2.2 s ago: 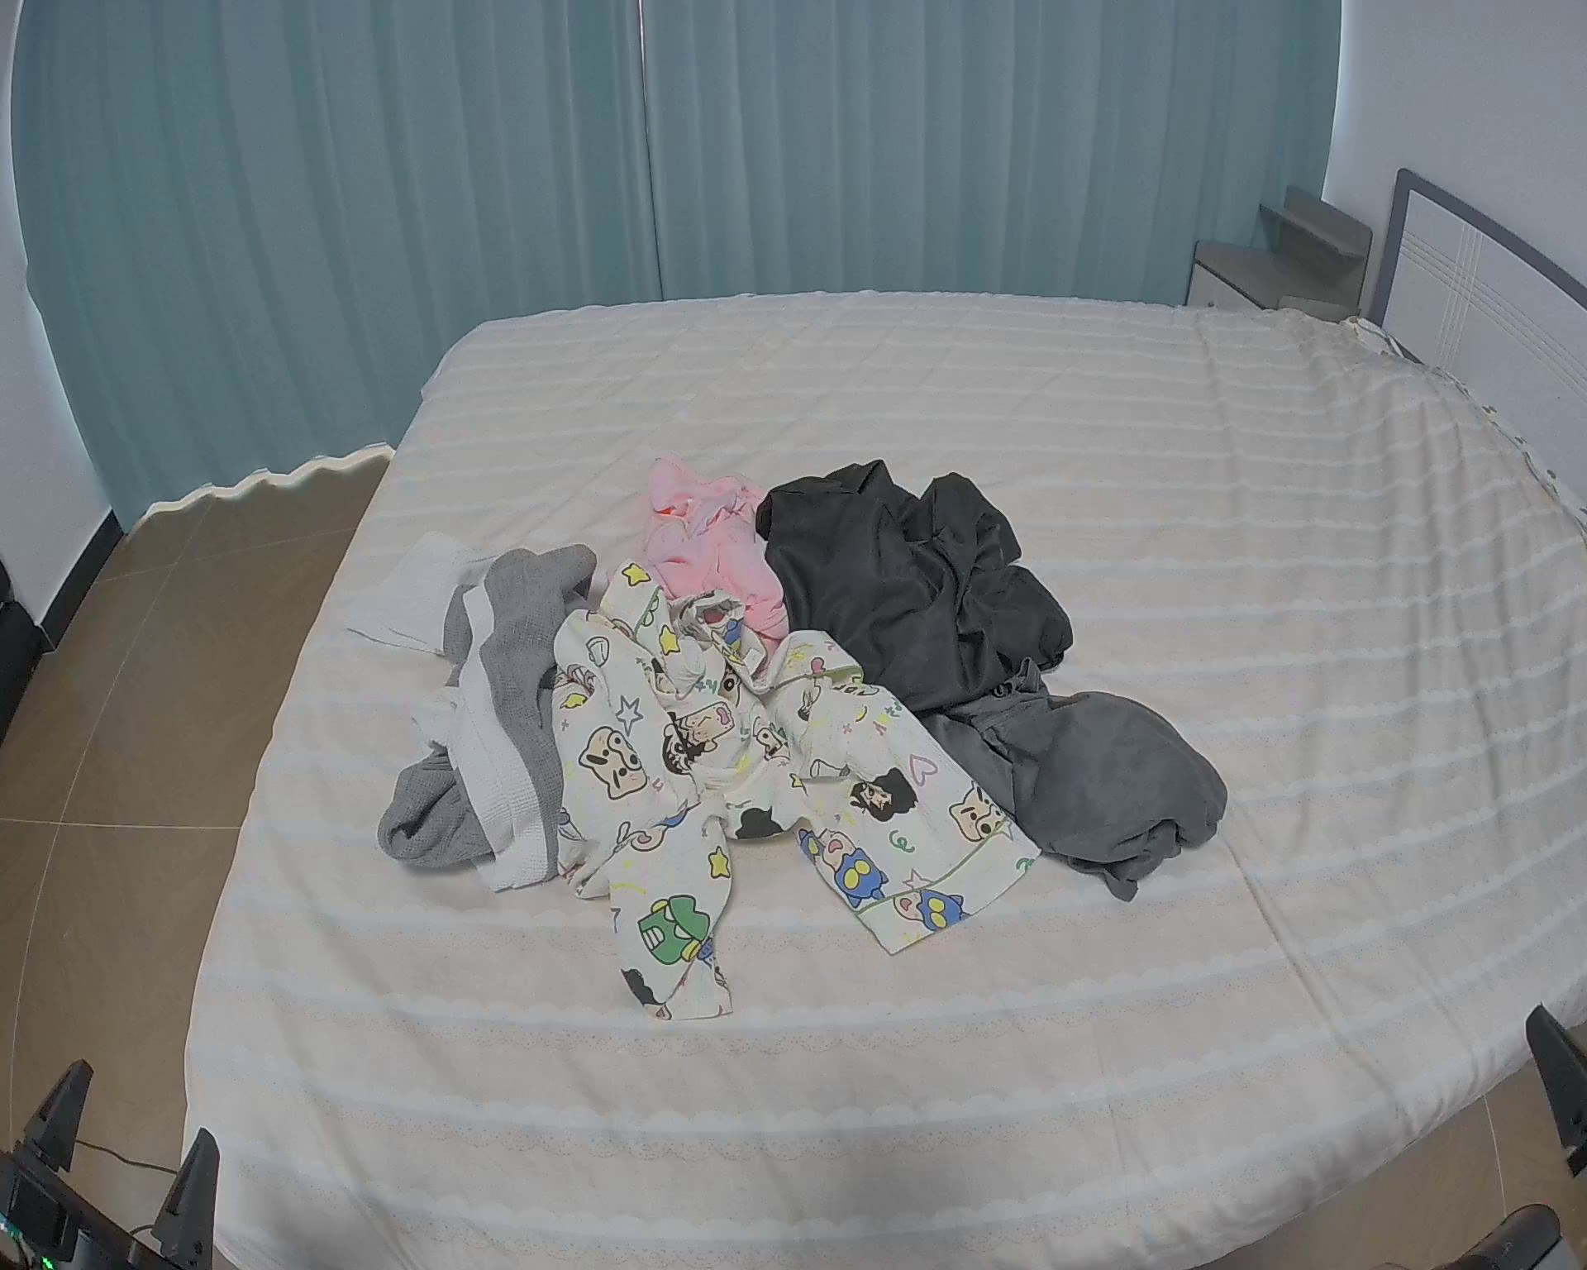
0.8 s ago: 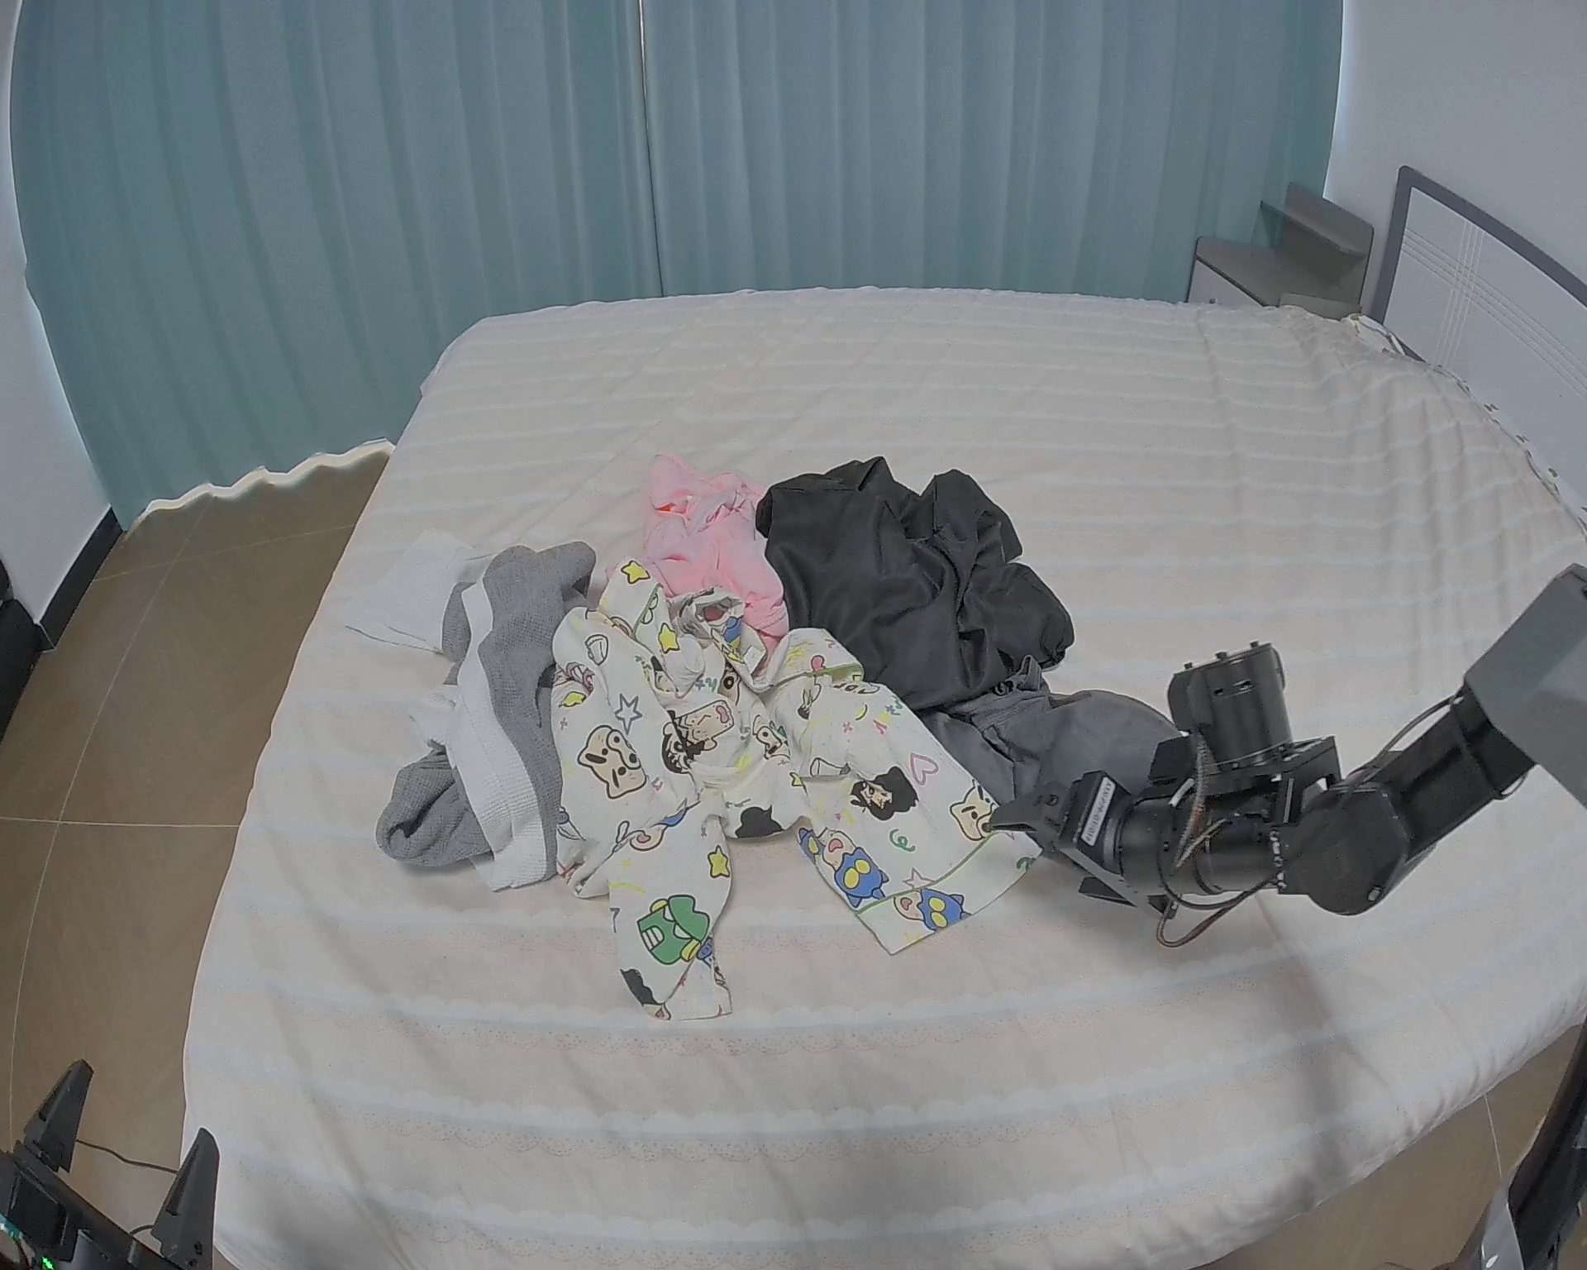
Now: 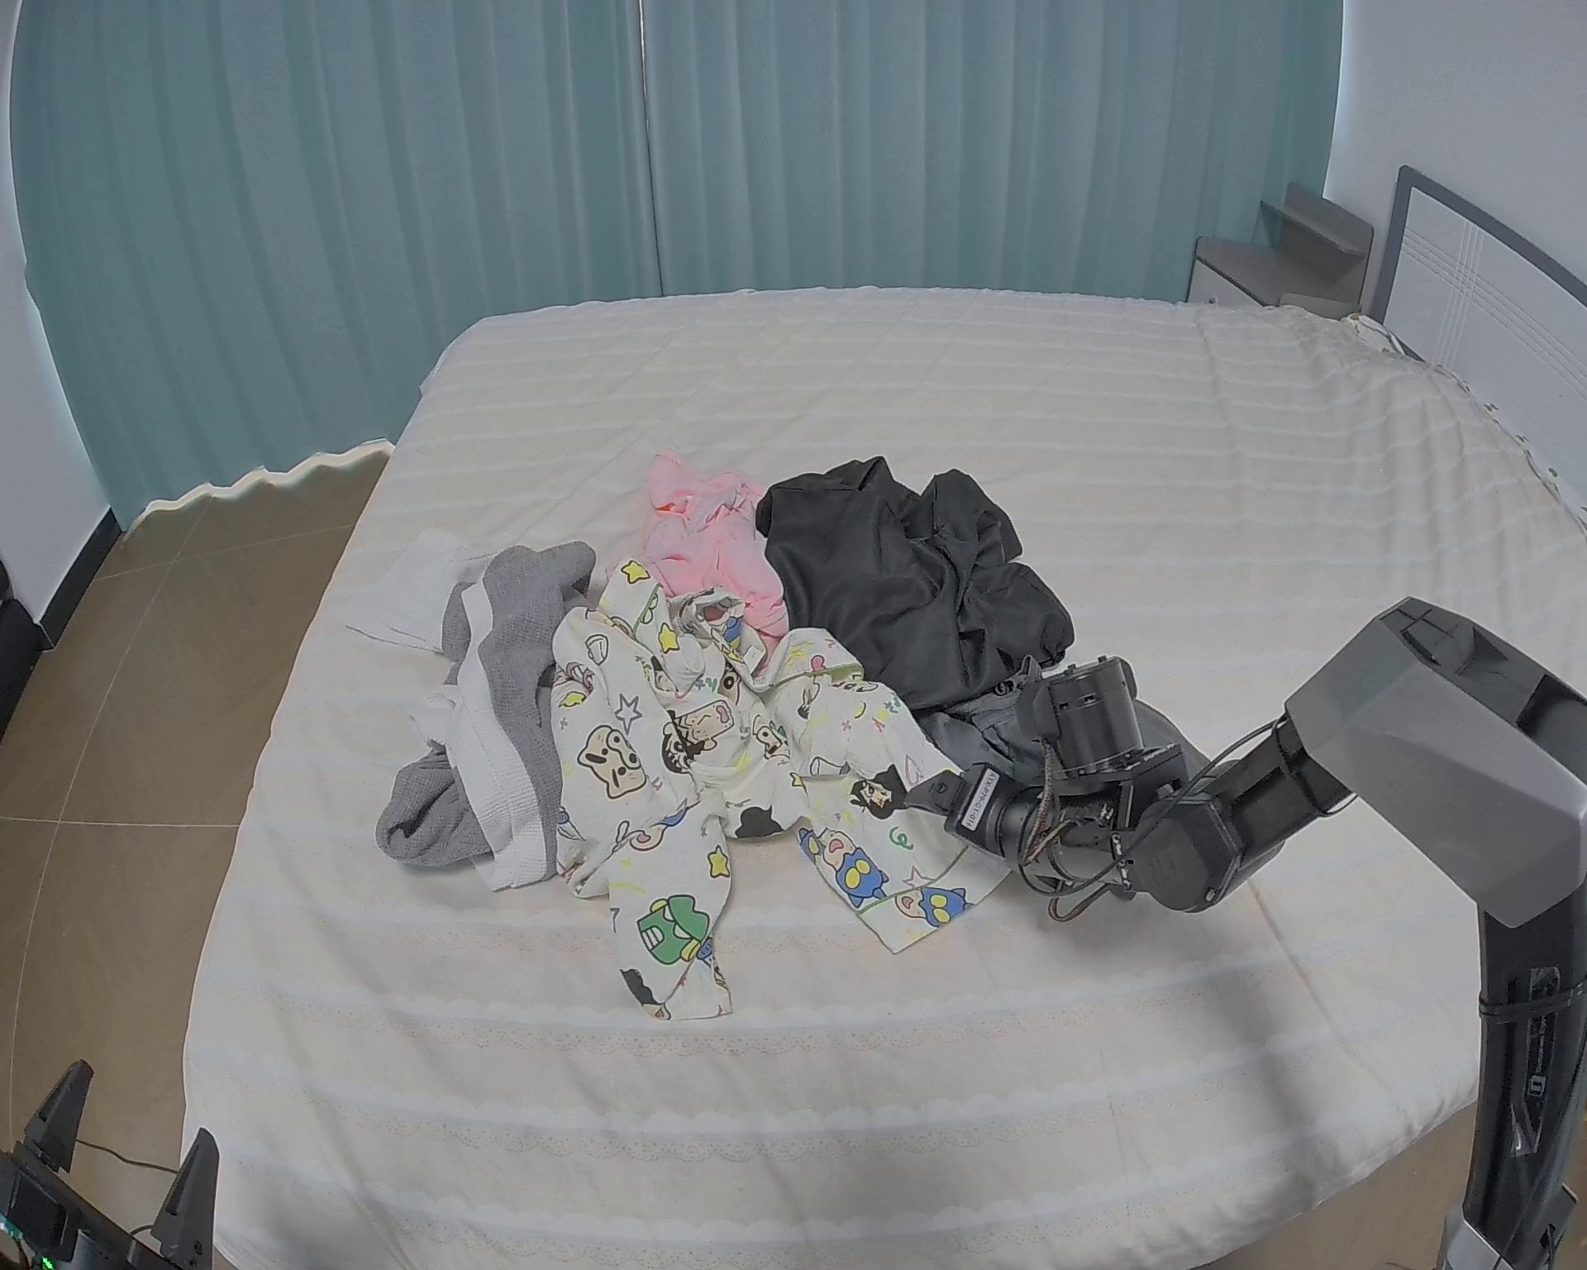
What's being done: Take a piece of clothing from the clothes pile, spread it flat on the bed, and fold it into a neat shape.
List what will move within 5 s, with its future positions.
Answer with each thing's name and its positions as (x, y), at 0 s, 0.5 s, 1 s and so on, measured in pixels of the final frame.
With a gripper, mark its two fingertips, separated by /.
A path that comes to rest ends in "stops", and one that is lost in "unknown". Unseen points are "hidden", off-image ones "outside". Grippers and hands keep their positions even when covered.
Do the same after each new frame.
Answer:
cartoon-print pajama shirt: (751, 769) (751, 769) (759, 764) (798, 742) (871, 701) (933, 648) (912, 567) (915, 545) (925, 537) (933, 532) (960, 530)
robot's left gripper: (85, 1073)/(198, 1139) (85, 1073)/(198, 1139) (85, 1073)/(198, 1139) (85, 1072)/(198, 1139) (20, 1002)/(121, 1094) (166, 878)/(254, 1053) (577, 862)/(696, 1014) (696, 765)/(881, 813) (647, 707)/(828, 716) (647, 726)/(818, 730) (608, 805)/(769, 829)
robot's right gripper: (912, 787)/(1004, 842) (938, 821)/(942, 824) (970, 801)/(975, 804) (1042, 646)/(1047, 650) (1125, 335)/(1129, 343) (1028, 101)/(1033, 112) outside outside outside outside outside

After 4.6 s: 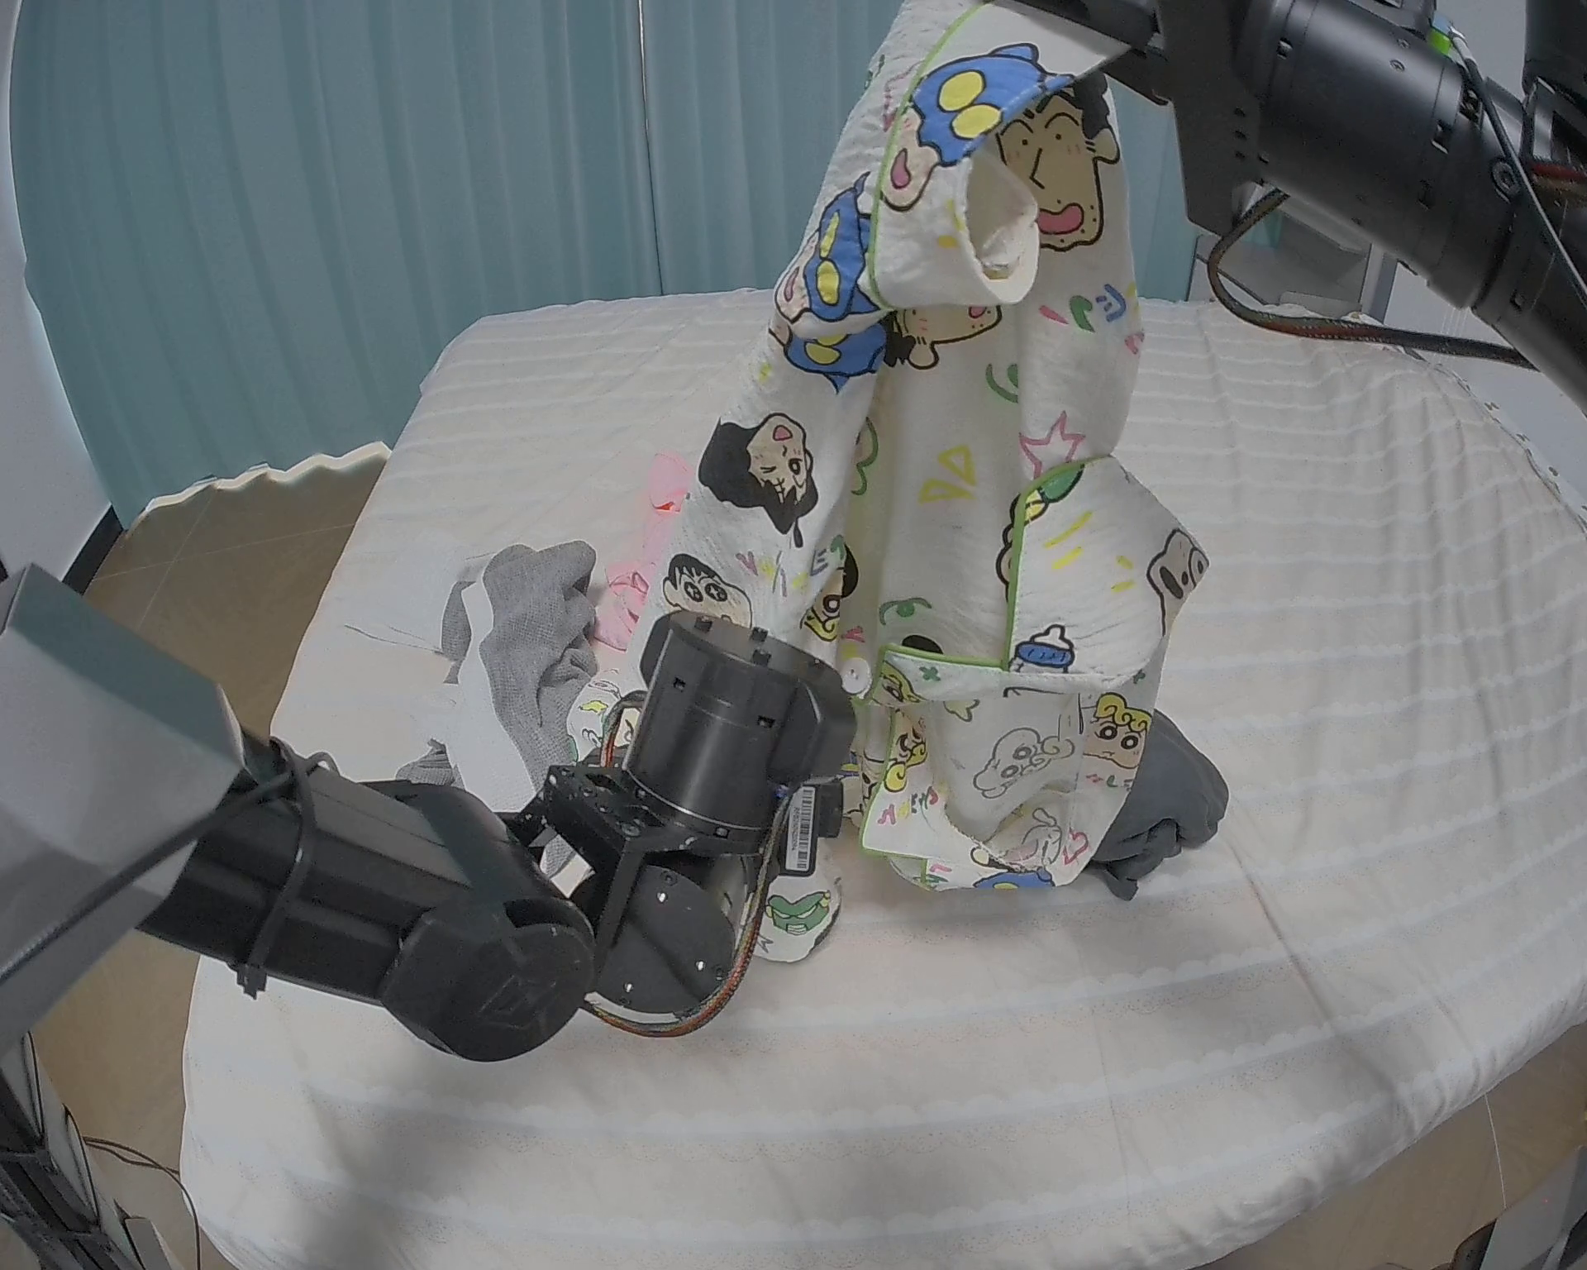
cartoon-print pajama shirt: (935, 531) (967, 529) (1000, 535) (1032, 582) (1019, 653) (954, 567) (905, 575) (875, 590) (890, 608) (870, 635) (858, 625)
robot's left gripper: (632, 748)/(799, 759) (614, 819)/(772, 843) (675, 833)/(819, 849) (760, 934)/(767, 935) (615, 812)/(623, 812) (349, 315)/(355, 312) (322, 456)/(328, 454) (271, 513)/(276, 511) (249, 553)/(254, 552) (239, 551)/(244, 549) (225, 555)/(229, 554)
robot's right gripper: outside outside outside outside/(1099, 5) (1184, 190)/(1188, 198) (1388, 66)/(1389, 74) (1416, 103)/(1416, 112) (1433, 97)/(1431, 107) (1487, 71)/(1486, 80) (1489, 103)/(1486, 113) (1513, 145)/(1510, 154)

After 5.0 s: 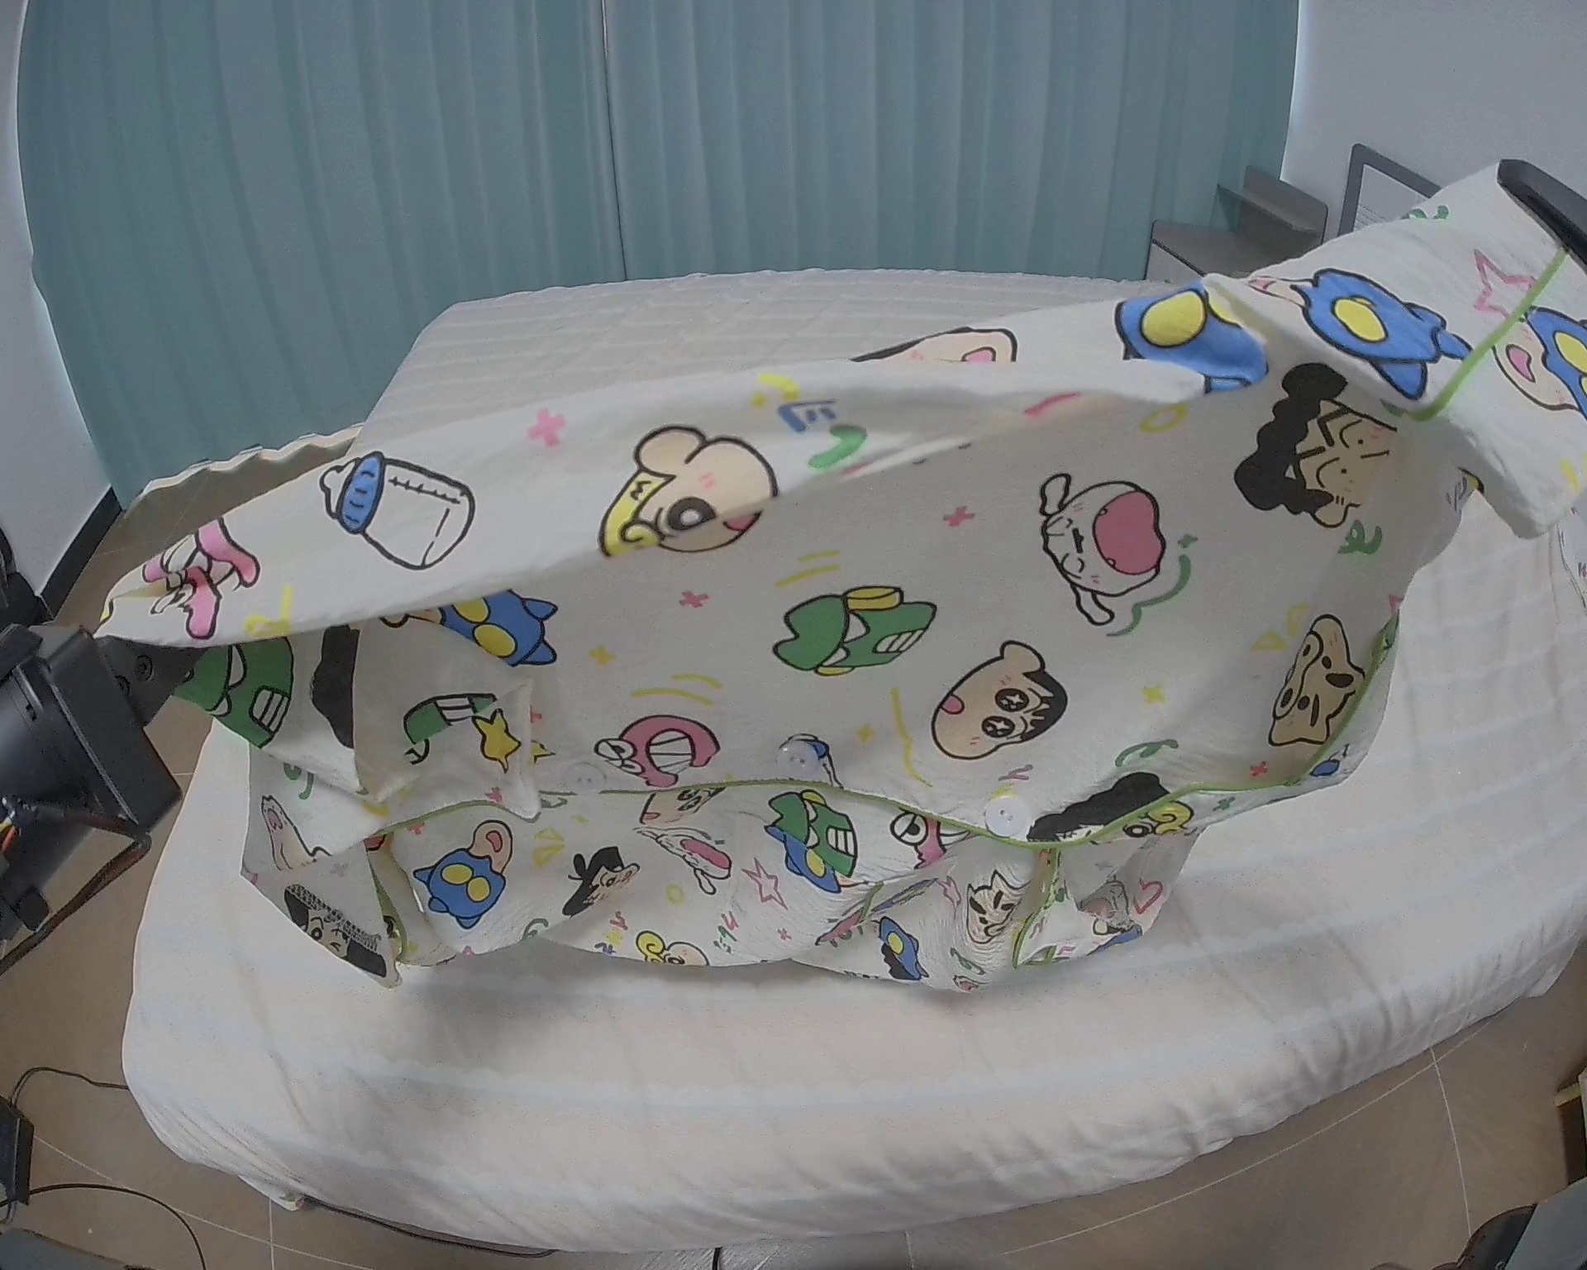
cartoon-print pajama shirt: (858, 625) (865, 640) (864, 629) (858, 625) (854, 618) (851, 605) (852, 593) (873, 582) (896, 585) (926, 647) (948, 705)
robot's left gripper: (225, 555)/(229, 554) (208, 572)/(212, 571) (211, 578)/(215, 577) (210, 572)/(214, 571) (207, 561)/(211, 561) (201, 545)/(205, 543) (192, 520)/(196, 518) (191, 515)/(195, 513) (196, 530)/(200, 529) (195, 561)/(199, 560) (242, 729)/(246, 730)
robot's right gripper: (1513, 145)/(1510, 154) (1513, 153)/(1511, 162) (1498, 138)/(1496, 147) (1482, 128)/(1481, 137) (1463, 128)/(1461, 138) (1462, 122)/(1461, 131) (1480, 100)/(1479, 109) (1495, 80)/(1493, 89) (1524, 78)/(1523, 86) (1573, 69)/(1572, 77) (1539, 138)/(1537, 146)

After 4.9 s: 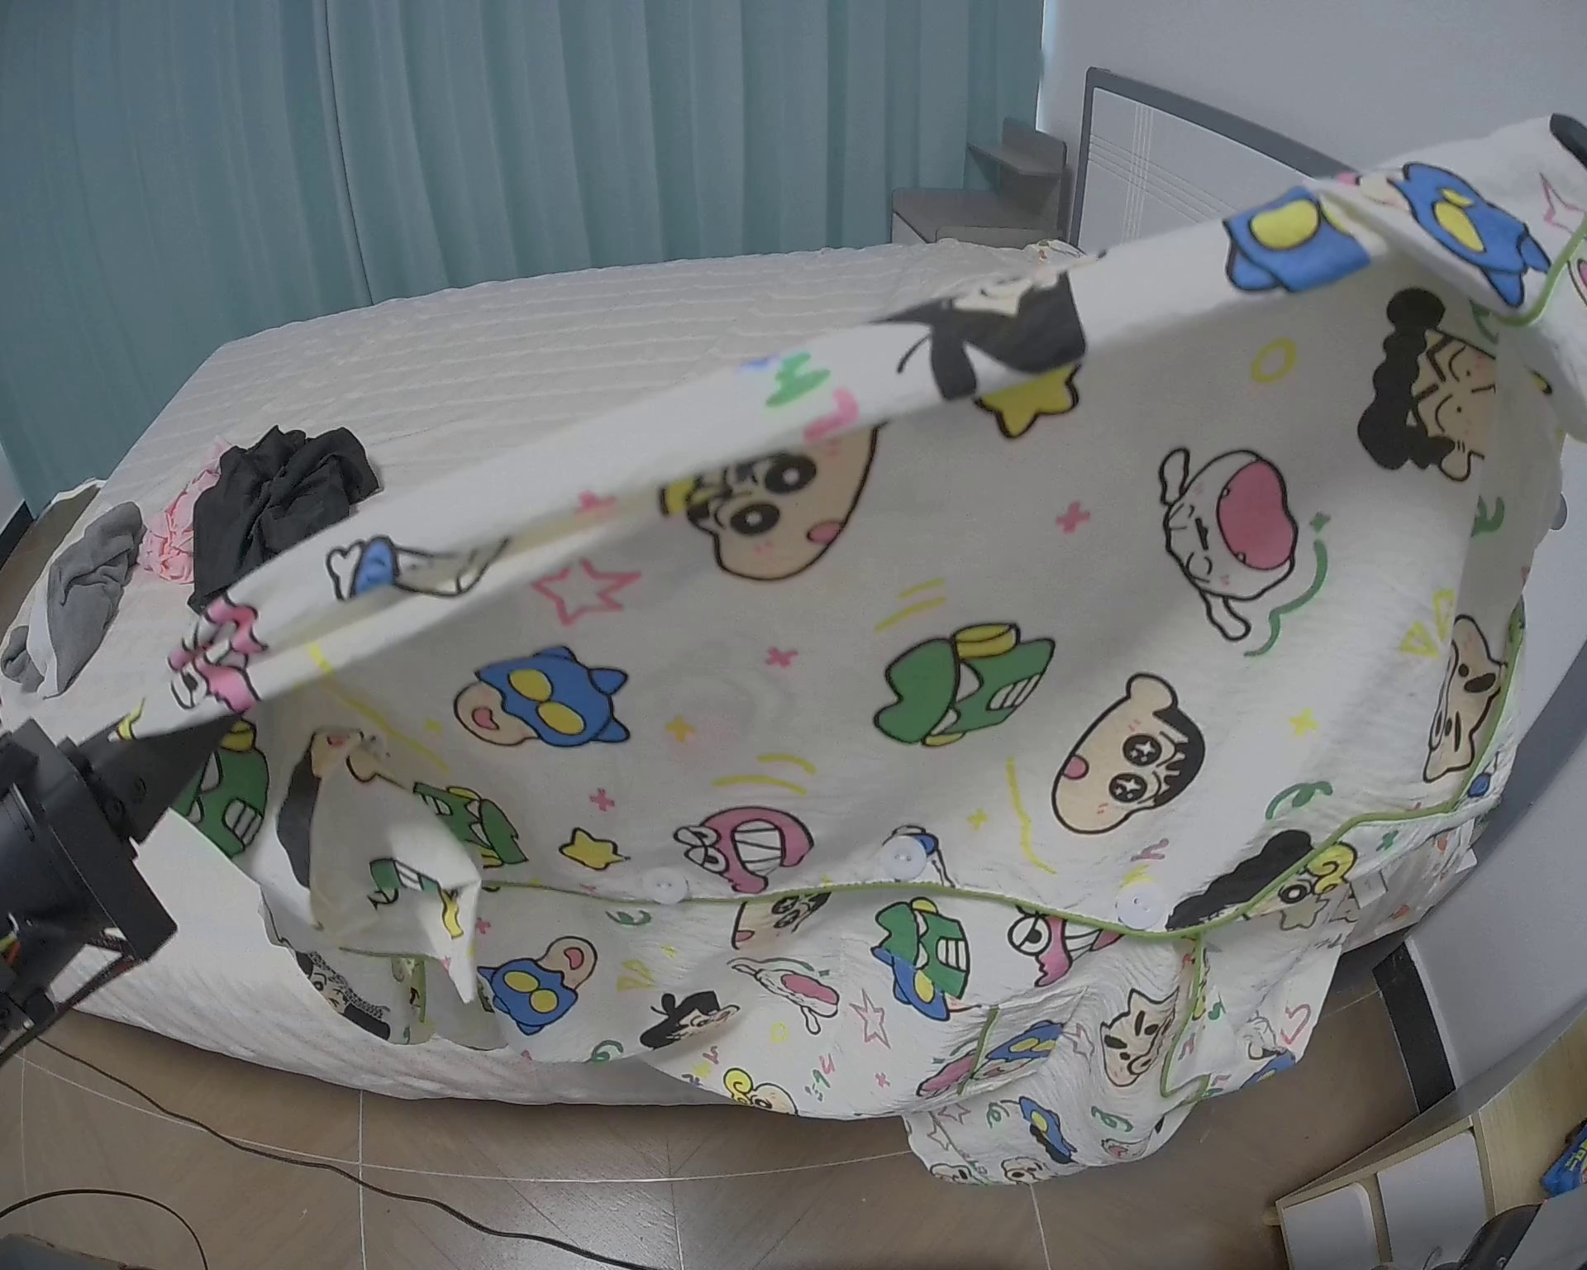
cartoon-print pajama shirt: (950, 697) (943, 739) (936, 781) (932, 826) (924, 870) (905, 899) (885, 921) (865, 943) stops
robot's left gripper: (218, 669)/(222, 670) (311, 836)/(315, 837) (372, 823)/(377, 823) (455, 783)/(461, 783) (520, 796)/(526, 795) (558, 783)/(563, 781) (575, 726)/(622, 710) (460, 663)/(555, 609) (399, 684)/(485, 627) (374, 840)/(438, 759) (341, 919)/(394, 835)
robot's right gripper: (1555, 106)/(1554, 114) (1439, 258)/(1439, 265) (1379, 293)/(1380, 299) (1345, 275)/(1346, 281) (1257, 371)/(1260, 375) (1177, 452)/(1180, 456) (1148, 512)/(1154, 520) (1194, 439)/(1213, 527) (1260, 600)/(1281, 685) (1244, 767)/(1269, 834) (1169, 826)/(1202, 885)

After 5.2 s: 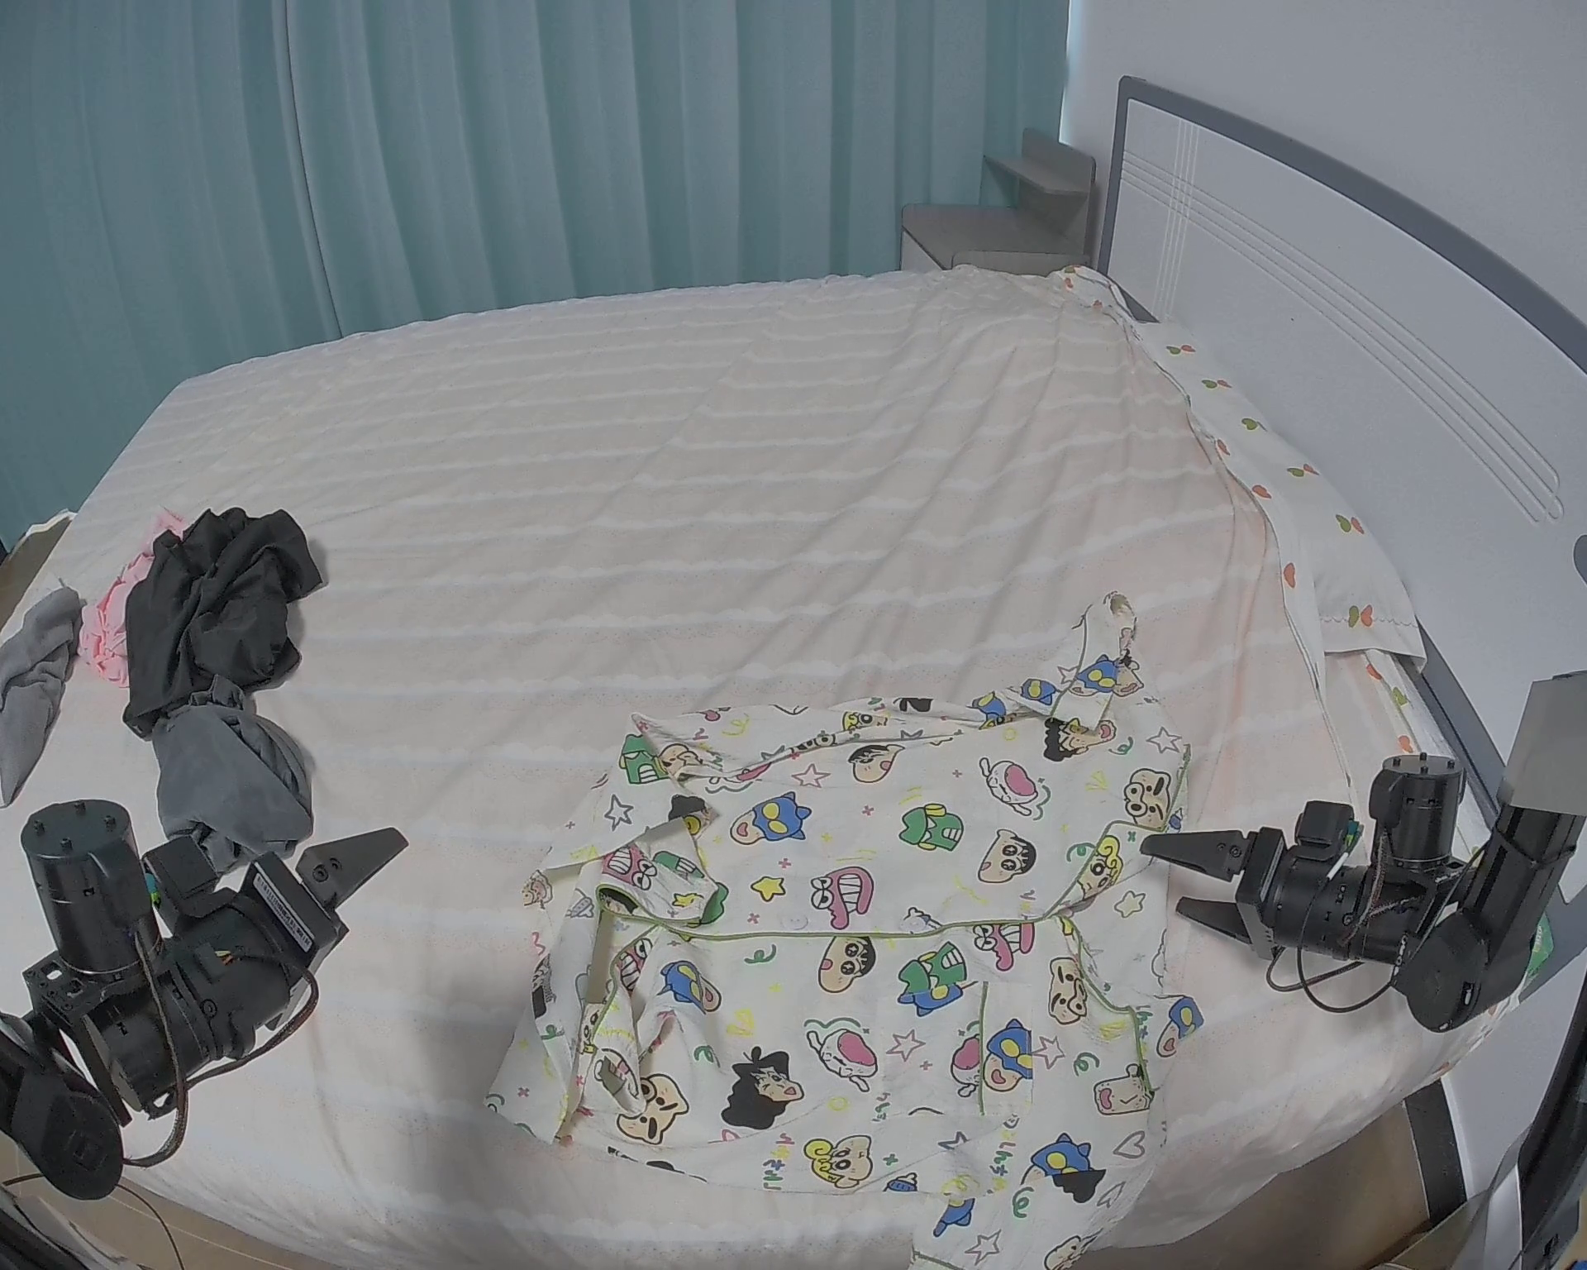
cartoon-print pajama shirt: (865, 943) (865, 943) (870, 943) (940, 928) stops
robot's left gripper: (338, 923)/(389, 838) (334, 939)/(381, 852) (330, 950)/(375, 864) (331, 961)/(377, 876) (333, 957)/(380, 873) (478, 851)/(555, 764) (695, 851)/(797, 780) (734, 848)/(829, 770) (743, 807)/(766, 788) (705, 784)/(709, 780) (602, 725)/(606, 722)
robot's right gripper: (1146, 834)/(1180, 891) (1119, 873)/(1144, 906) (1155, 873)/(1157, 875) (1249, 790)/(1250, 793) (1276, 779)/(1280, 785) (1266, 757)/(1303, 814) (1290, 731)/(1319, 793) stops

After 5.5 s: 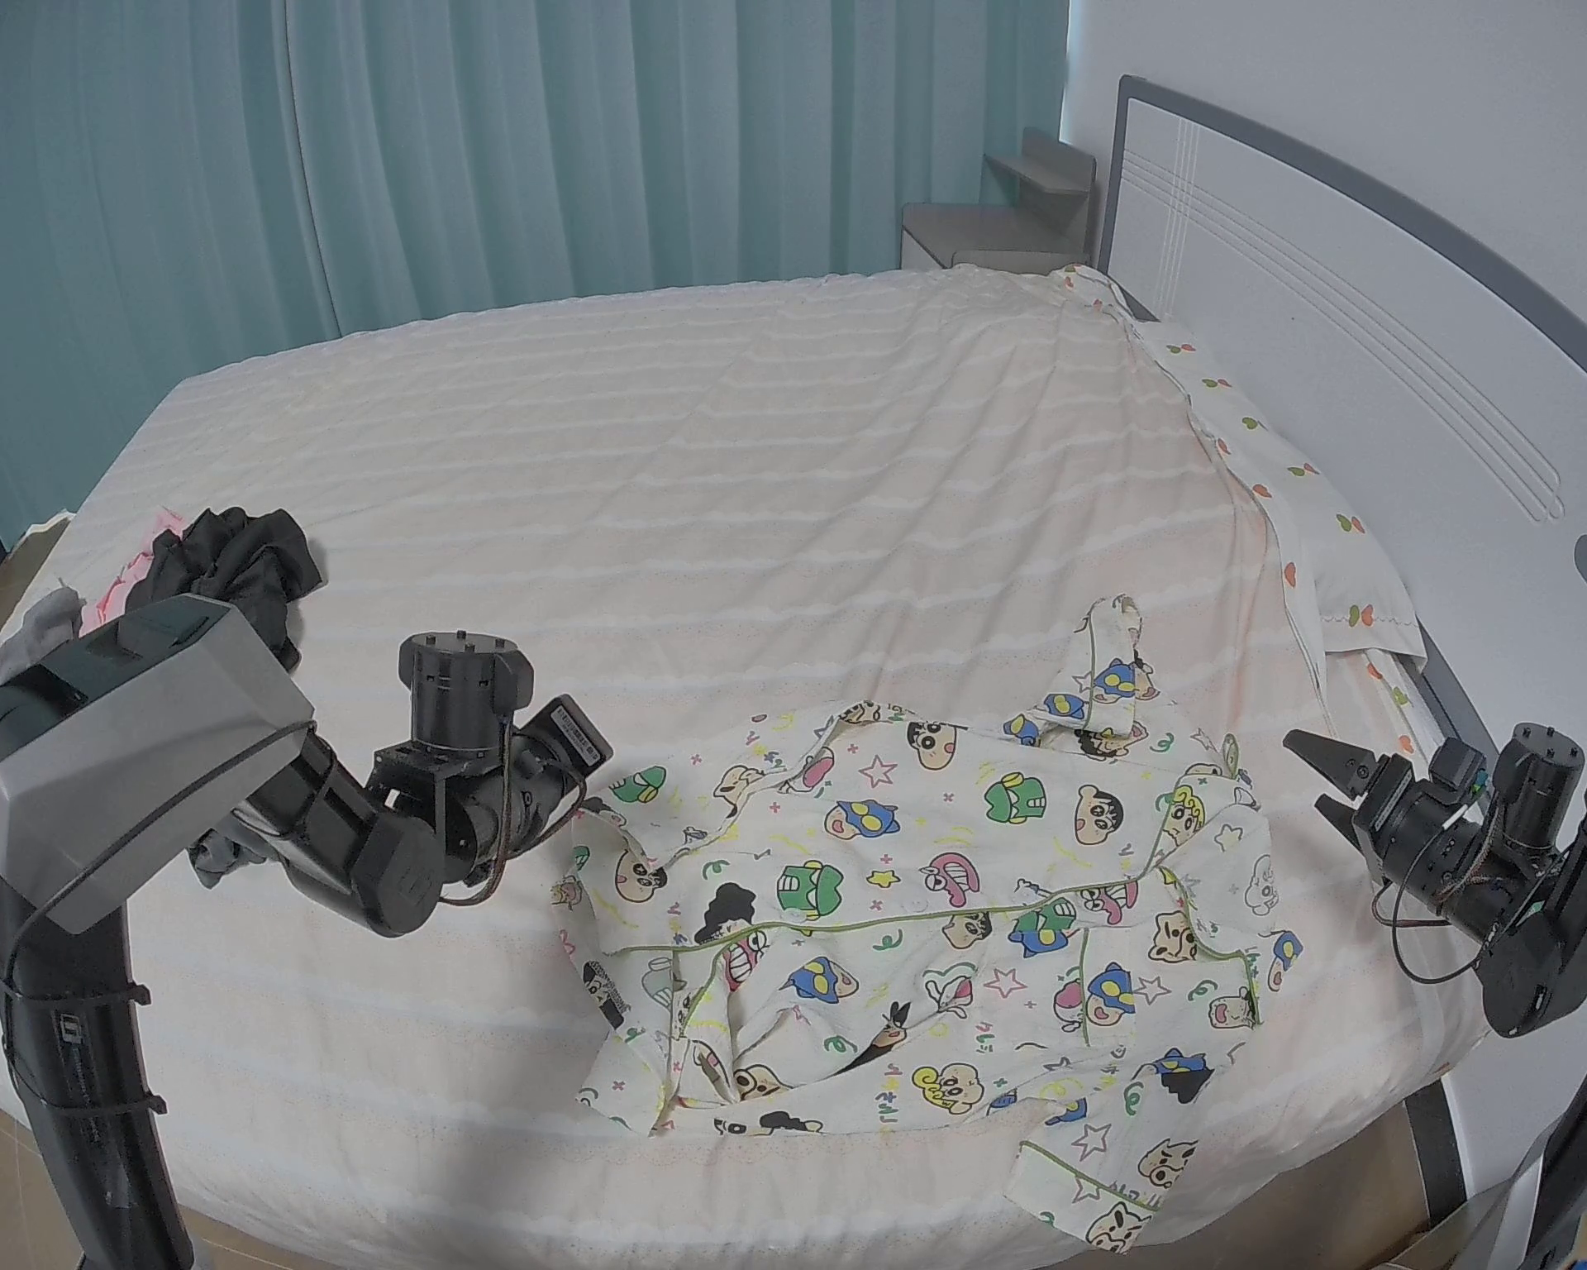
cartoon-print pajama shirt: (940, 928) (940, 928) (940, 928) (940, 928) (940, 928) (937, 925) (920, 909) stops
robot's left gripper: (575, 737)/(579, 734) (609, 832)/(695, 753) (633, 856)/(727, 780) (629, 869)/(721, 797) (661, 822)/(669, 816) (593, 738)/(597, 734) (543, 632)/(546, 628) (523, 636)/(540, 613) (463, 648)/(523, 567) (557, 822)/(647, 746) (624, 935)/(736, 876)

